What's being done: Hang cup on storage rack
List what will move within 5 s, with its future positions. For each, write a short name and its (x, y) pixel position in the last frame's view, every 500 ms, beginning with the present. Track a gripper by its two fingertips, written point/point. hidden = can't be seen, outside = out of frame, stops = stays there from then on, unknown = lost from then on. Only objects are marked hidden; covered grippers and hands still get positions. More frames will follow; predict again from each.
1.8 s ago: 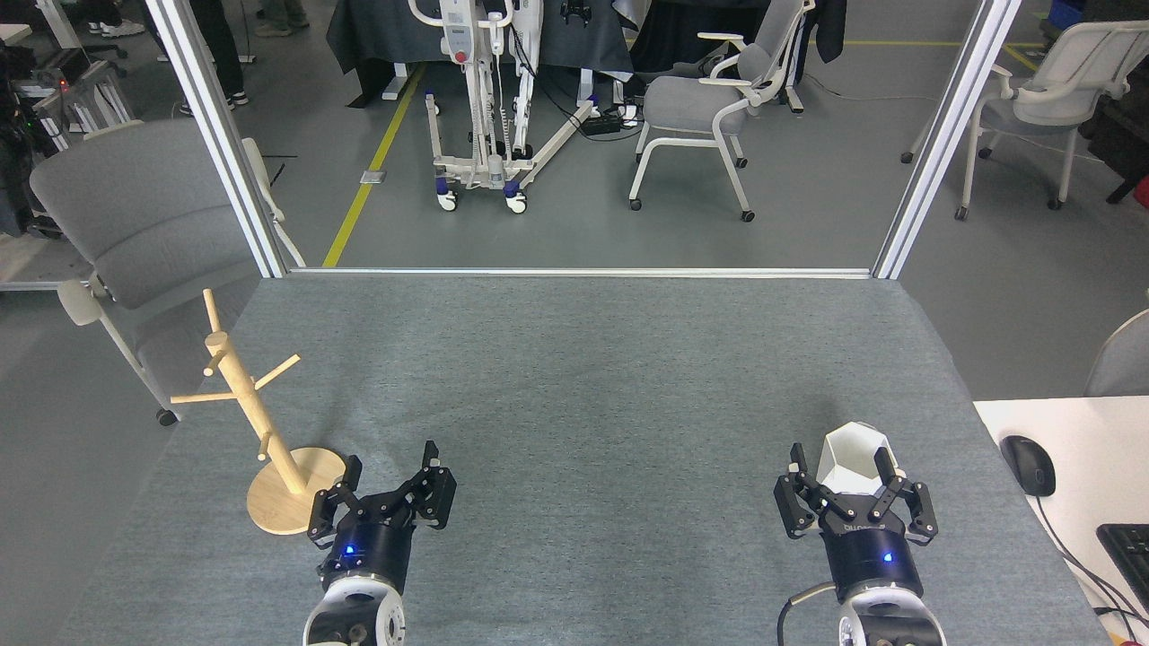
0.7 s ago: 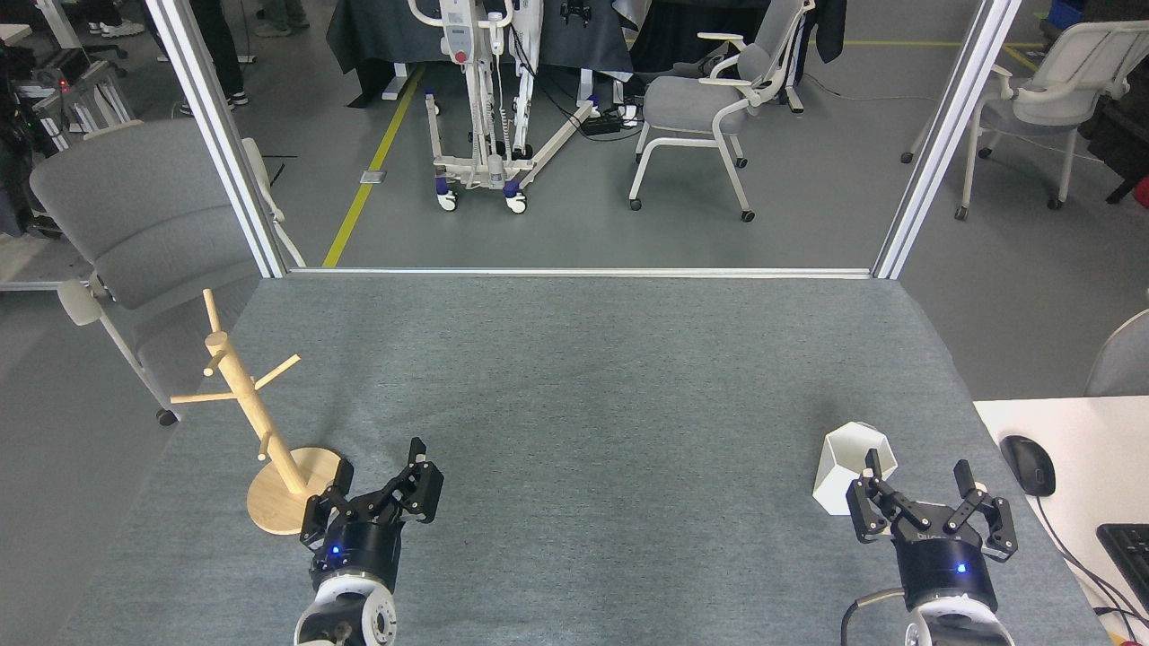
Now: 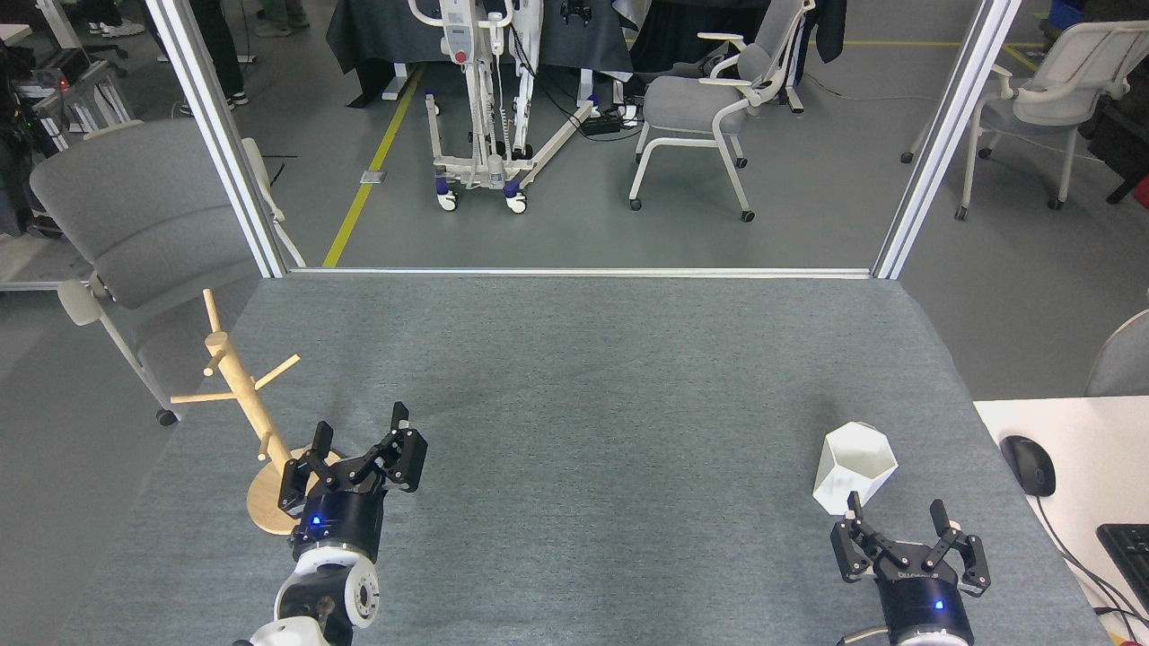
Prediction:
white hexagonal cup: (853, 468) (853, 468) (853, 468) (860, 465) (856, 465) (855, 462) (869, 438) (911, 359) (749, 362) (669, 388) (649, 402)
robot's left gripper: (331, 421)/(399, 404) (346, 424)/(419, 417) (363, 424)/(437, 422) (361, 426)/(435, 425) (363, 427)/(437, 427) (369, 426)/(443, 426) (371, 428)/(444, 429) (380, 428)/(453, 431) (482, 427)/(546, 464) (557, 407)/(610, 455) (598, 409)/(646, 463)
robot's right gripper: (934, 505)/(858, 498) (910, 503)/(837, 500) (907, 490)/(835, 486) (908, 465)/(837, 460) (895, 453)/(826, 449) (884, 448)/(827, 444) (872, 416)/(867, 416) (910, 338)/(910, 338) (748, 342)/(748, 342) (672, 371)/(672, 371) (653, 386)/(653, 386)

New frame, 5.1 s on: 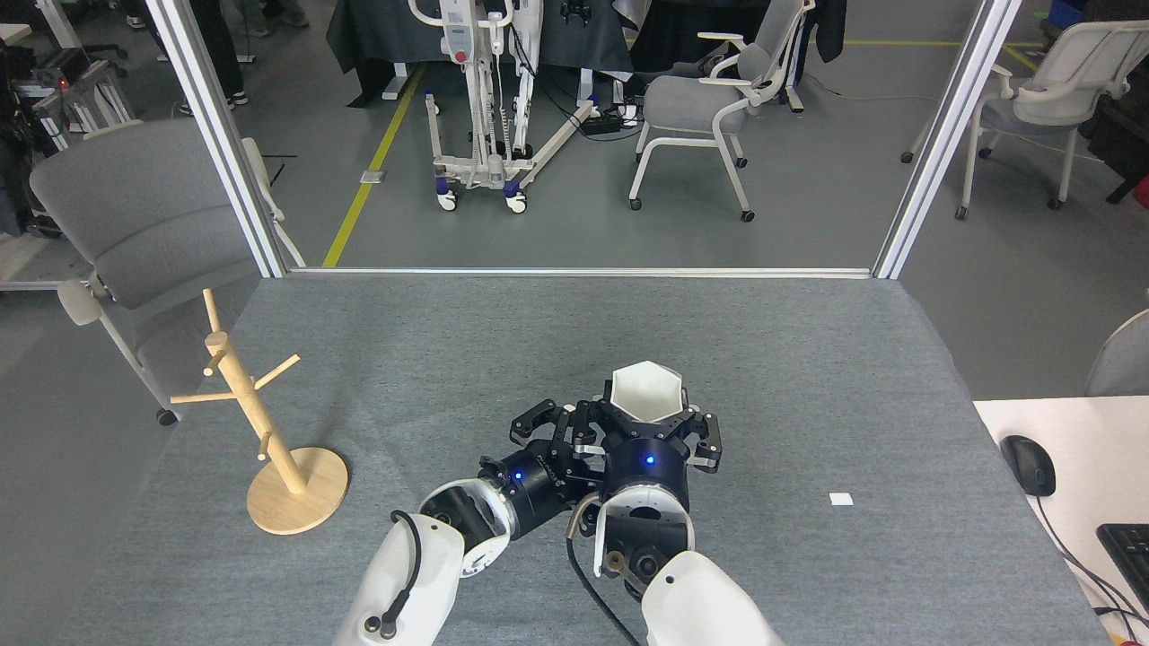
white hexagonal cup: (646, 404) (628, 410) (621, 416) (619, 417) (588, 427) (478, 481) (343, 528) (161, 527) (79, 462) (113, 428) (166, 421)
robot's left gripper: (605, 410)/(652, 465) (627, 405)/(675, 459) (643, 431)/(643, 431) (639, 436)/(639, 436) (613, 434)/(613, 434) (541, 489)/(541, 489) (372, 532)/(372, 532) (208, 540)/(208, 540) (66, 451)/(66, 451) (132, 422)/(132, 422) (180, 413)/(180, 413)
robot's right gripper: (650, 390)/(649, 390) (622, 396)/(622, 396) (616, 405)/(616, 405) (653, 419)/(580, 405) (635, 386)/(552, 380) (765, 341)/(685, 325) (887, 416)/(810, 408) (897, 438)/(817, 431) stops

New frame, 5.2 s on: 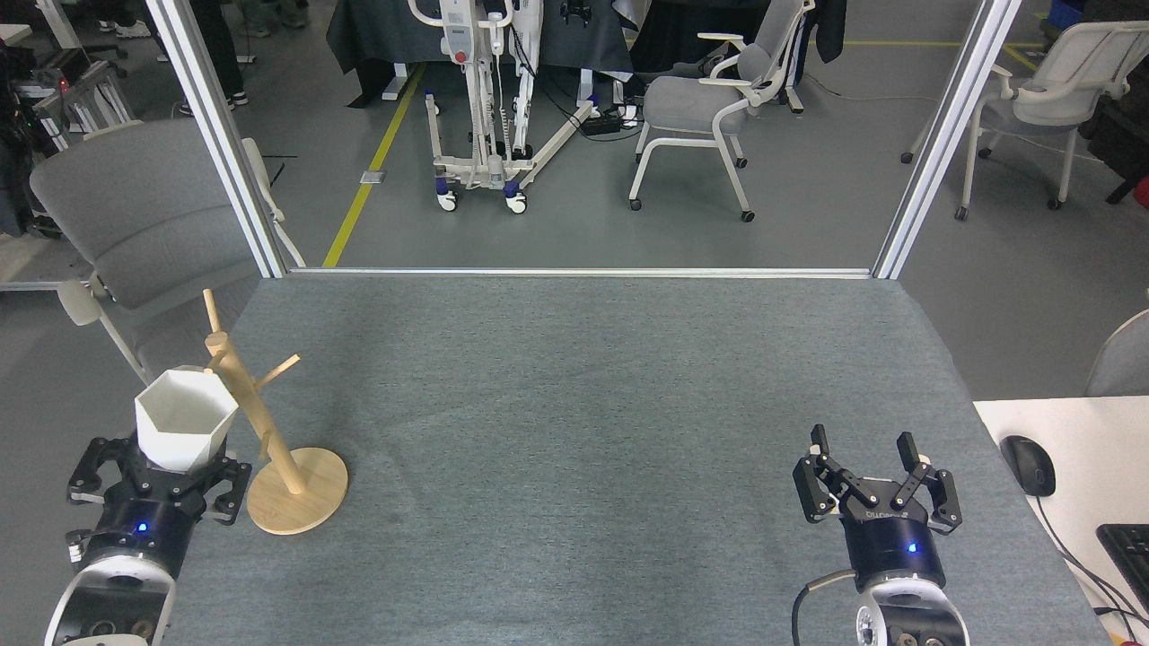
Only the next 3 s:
white hexagonal cup: (185, 420) (201, 434) (212, 431) (212, 446) stops
robot's left gripper: (196, 418)/(196, 418) (169, 432)/(243, 448) (171, 447)/(255, 461) (211, 515)/(291, 528) (407, 470)/(477, 487) (440, 381)/(511, 389) (420, 394)/(494, 399)

